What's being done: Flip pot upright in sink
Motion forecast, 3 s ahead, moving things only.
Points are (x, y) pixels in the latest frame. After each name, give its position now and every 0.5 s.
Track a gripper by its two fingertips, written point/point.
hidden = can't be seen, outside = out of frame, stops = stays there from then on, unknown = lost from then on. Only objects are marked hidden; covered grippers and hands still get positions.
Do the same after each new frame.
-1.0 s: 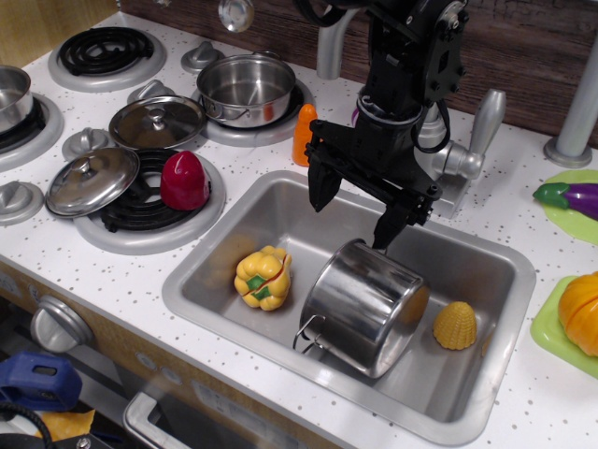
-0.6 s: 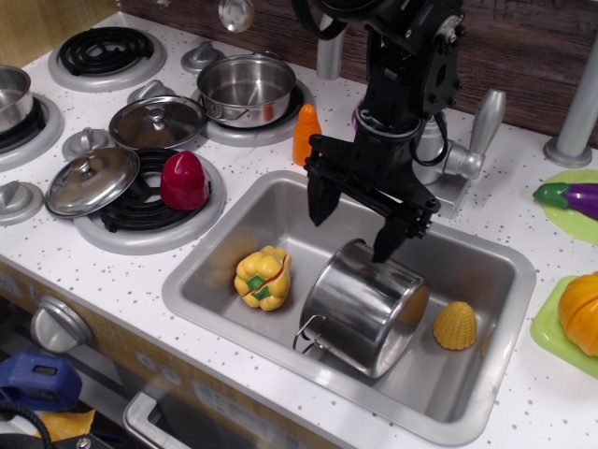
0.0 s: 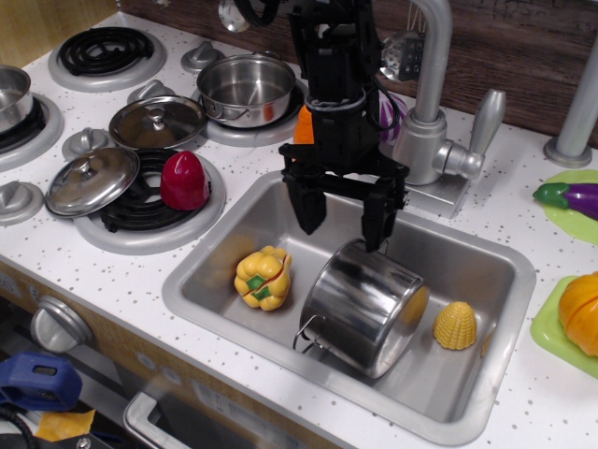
tall steel pot: (363, 309) (363, 309) (363, 314) (352, 317) (312, 291) (322, 288) (344, 297)
black robot gripper: (308, 232)/(373, 250) (318, 253)/(381, 254) (322, 279)/(387, 273) (368, 282)/(392, 282) (357, 268)/(367, 275) (353, 268)/(377, 276) (344, 268)/(392, 280)

